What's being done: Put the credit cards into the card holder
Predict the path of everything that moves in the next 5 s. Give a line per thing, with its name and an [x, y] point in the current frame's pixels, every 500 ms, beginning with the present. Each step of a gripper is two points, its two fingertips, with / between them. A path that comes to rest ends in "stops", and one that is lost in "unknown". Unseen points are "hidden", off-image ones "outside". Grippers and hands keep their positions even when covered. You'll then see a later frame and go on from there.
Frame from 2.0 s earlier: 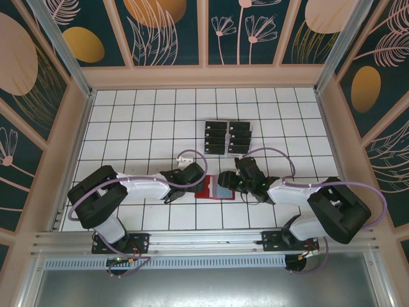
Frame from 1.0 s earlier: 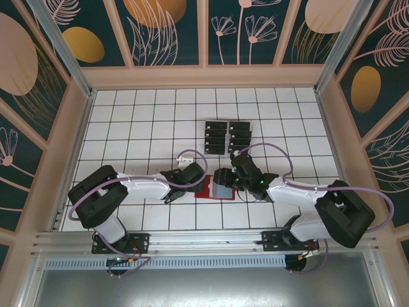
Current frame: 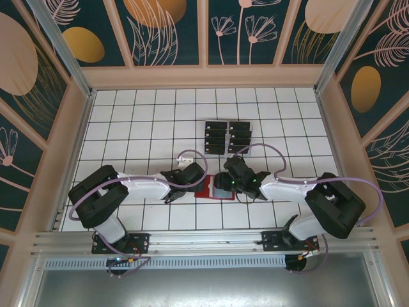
robot's left gripper: [177, 177]/[198, 179] [177, 177]/[198, 178] [177, 177]/[198, 178] [177, 177]/[198, 178] [177, 176]/[198, 178] [177, 176]/[199, 178] [176, 177]/[198, 178] [161, 178]/[183, 173] [159, 178]/[182, 173] [173, 167]/[196, 167] [173, 142]/[194, 137]
robot's right gripper: [217, 181]/[227, 182] [216, 180]/[226, 181] [220, 176]/[232, 176] [219, 179]/[231, 179] [219, 182]/[230, 183] [213, 181]/[224, 182] [208, 180]/[218, 181] [200, 178]/[210, 180] [196, 177]/[205, 178] [229, 142]/[239, 144] [244, 133]/[253, 132]

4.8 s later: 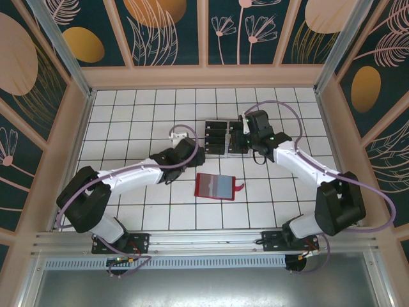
clear tray of black cards: [228, 138] [228, 138] [230, 138] [233, 139] [237, 139] [240, 140] stops
black credit card: [215, 150] [215, 150] [216, 150] [219, 150] [223, 150] stops
robot's left gripper: [177, 154]/[199, 152] [172, 129]/[192, 123] [177, 126]/[197, 122] [179, 130]/[199, 126] [190, 132]/[209, 130] [176, 130]/[196, 126] [157, 135]/[178, 130] [155, 139]/[176, 134] stops
robot's right gripper: [235, 138]/[244, 137] [254, 125]/[264, 128] [247, 131]/[255, 135] [245, 137]/[252, 141] [238, 149]/[246, 152] [233, 134]/[243, 133] [222, 145]/[229, 140] [224, 146]/[230, 141] [224, 147]/[227, 144] stops

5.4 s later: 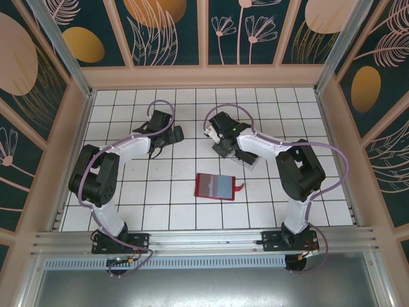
black credit card: [222, 147] [221, 146] [218, 143] [218, 169] [219, 179] [219, 180] [220, 184] [219, 182] stops
robot's left gripper: [157, 139]/[177, 134] [158, 139]/[178, 134] [158, 144]/[178, 139] [168, 163]/[189, 164] [178, 176]/[199, 182] [178, 175]/[199, 181] [175, 174]/[196, 180] [174, 174]/[196, 178] [178, 173]/[200, 178] [176, 177]/[197, 183] [176, 177]/[197, 182]
robot's right gripper: [223, 146]/[223, 146] [222, 143]/[222, 143] [217, 137]/[217, 137] [223, 174]/[223, 174] [223, 178]/[223, 178] [223, 180]/[223, 180] [225, 183]/[225, 183] [224, 180]/[224, 180] [223, 178]/[223, 178] [221, 177]/[221, 177] [222, 181]/[222, 181]

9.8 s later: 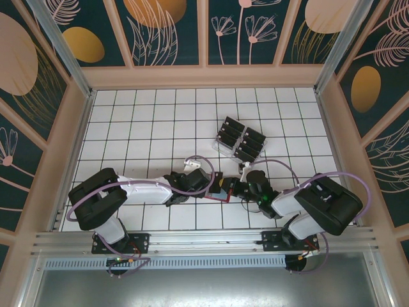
black credit card: [216, 182] [215, 186] [215, 191] [220, 189] [227, 182] [224, 180] [219, 179] [213, 181] [213, 182] stops
robot's right gripper: [221, 182]/[221, 182] [221, 178]/[221, 178] [220, 190]/[220, 190] [227, 188]/[227, 188] [233, 182]/[233, 182] [231, 178]/[231, 178] [222, 180]/[223, 180] [218, 179]/[218, 179] [219, 181]/[219, 181] [217, 182]/[217, 182] [216, 183]/[216, 183]

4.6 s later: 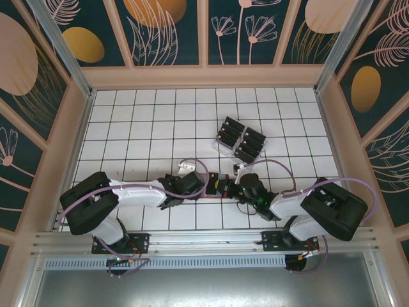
black credit card: [212, 184] [212, 185] [212, 186] [211, 187] [209, 187] [207, 187] [206, 187] [207, 187] [207, 187] [205, 186] [203, 186]
robot's left gripper: [174, 179]/[195, 185] [174, 179]/[195, 185] [174, 179]/[195, 185] [174, 179]/[195, 185] [174, 179]/[195, 185] [174, 179]/[195, 185] [171, 176]/[193, 181] [164, 175]/[186, 180] [160, 180]/[182, 185] [161, 180]/[183, 185] [163, 181]/[185, 185]
robot's right gripper: [217, 183]/[217, 183] [217, 184]/[217, 184] [218, 185]/[218, 185] [217, 187]/[217, 187] [215, 187]/[215, 187] [212, 186]/[213, 187] [211, 183]/[218, 185] [212, 183]/[218, 185] [212, 186]/[215, 186] [210, 184]/[211, 184] [205, 183]/[211, 185]

